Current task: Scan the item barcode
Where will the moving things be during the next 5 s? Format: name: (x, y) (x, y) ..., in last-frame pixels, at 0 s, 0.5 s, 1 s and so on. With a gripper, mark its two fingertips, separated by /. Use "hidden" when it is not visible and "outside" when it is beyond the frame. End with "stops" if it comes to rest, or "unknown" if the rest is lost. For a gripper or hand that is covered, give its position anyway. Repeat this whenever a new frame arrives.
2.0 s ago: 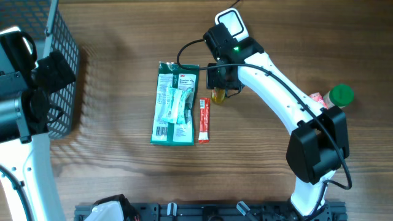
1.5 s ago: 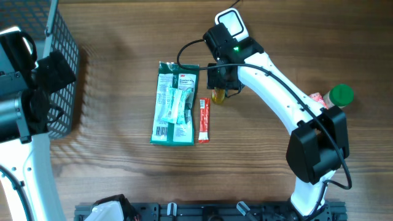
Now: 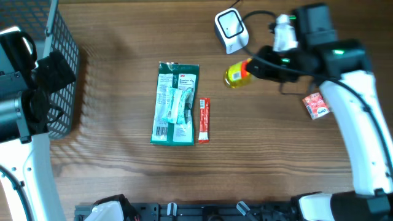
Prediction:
yellow oil bottle: (243, 72) (246, 90) (265, 69) (253, 48) (240, 26) (242, 11) (268, 17) (292, 79) (297, 99) stops
robot's right gripper: (249, 68)/(257, 70) (251, 91)/(254, 89) (272, 64)/(281, 65) (243, 26)/(253, 23) (221, 13)/(227, 8) (223, 18)/(228, 14) (263, 11)/(274, 7) (284, 83)/(294, 84) (293, 95)/(304, 97) (290, 86)/(319, 91) (234, 79)/(237, 79)

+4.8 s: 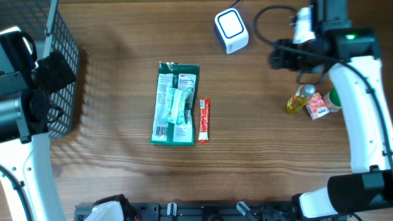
red stick sachet: (204, 120) (204, 120) (204, 120) (208, 119) (214, 116) (214, 116) (214, 116) (213, 110) (215, 95) (214, 96) (217, 88)
robot's right gripper: (266, 61)/(287, 63) (198, 111)/(198, 111) (196, 135)/(197, 135) (216, 133)/(220, 132) (220, 120)/(235, 120) (223, 121)/(234, 125) (226, 122)/(234, 125) (228, 122)/(228, 122) (233, 100)/(234, 100) (233, 101)/(234, 100) (233, 98)/(234, 97)

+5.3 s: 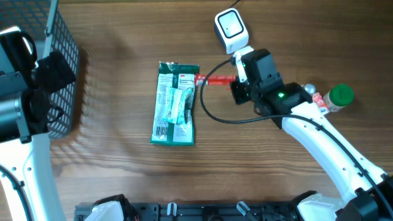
red stick sachet: (219, 80) (238, 3) (241, 10) (246, 10) (251, 6) (250, 7) (245, 12) (240, 18) (239, 23) (241, 23) hidden
robot's right gripper: (239, 79)/(240, 79) (267, 3)/(268, 2) (259, 1)/(260, 0) outside (253, 13)/(254, 12) outside (248, 8)/(248, 7) (246, 23)/(246, 22) (235, 37)/(235, 36) (239, 27)/(239, 26) (267, 86)/(268, 85)

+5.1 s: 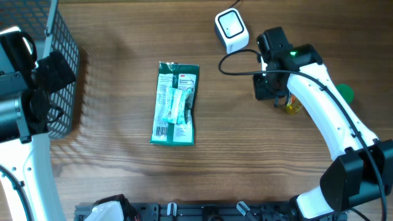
red stick sachet: hidden (252, 111) (252, 112) (252, 112) (254, 109) (258, 105) (259, 105) (257, 112) (252, 122) (259, 124) (272, 127)
robot's right gripper: (266, 94)/(267, 94) (259, 106)/(268, 107) (237, 101)/(237, 101) (250, 112)/(250, 112) (263, 113)/(263, 113) (264, 92)/(265, 92) (260, 121)/(261, 121) (263, 95)/(264, 95) (259, 110)/(260, 110) (250, 120)/(251, 120) (266, 121)/(270, 121)

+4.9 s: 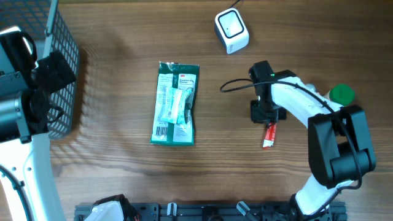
green 3M glove package: (175, 104) (175, 104) (175, 104) (174, 105) (173, 106) (173, 106) (173, 106) (170, 105) (167, 104) stops
small mint-green packet: (176, 106) (176, 106) (176, 106) (175, 107) (173, 108) (173, 109) (174, 108) (177, 112) (180, 117) stops
robot's right gripper: (264, 121)/(267, 121) (213, 90)/(225, 91) (171, 94)/(189, 90) (163, 88)/(180, 83) (166, 94)/(182, 90) (175, 94)/(194, 95) (178, 100)/(185, 102) (187, 95)/(188, 96) (184, 108)/(192, 122) (176, 96)/(190, 102) (179, 106)/(187, 107)

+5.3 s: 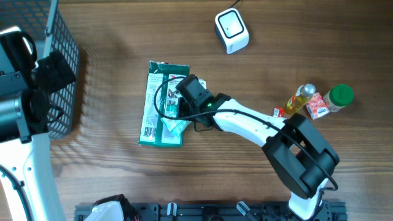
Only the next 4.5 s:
small mint-green packet: (180, 118) (180, 118) (179, 118) (178, 117) (177, 117) (178, 118) (178, 120) (175, 120) (172, 120) (170, 116)
robot's right gripper: (180, 110)/(185, 111) (178, 105)/(183, 105) (182, 117)/(187, 117) (174, 117)/(182, 117) (173, 125)/(182, 124) (163, 112)/(177, 111) (175, 111)/(182, 110) (171, 112)/(178, 111) (167, 119)/(173, 118) (166, 120)/(175, 118)

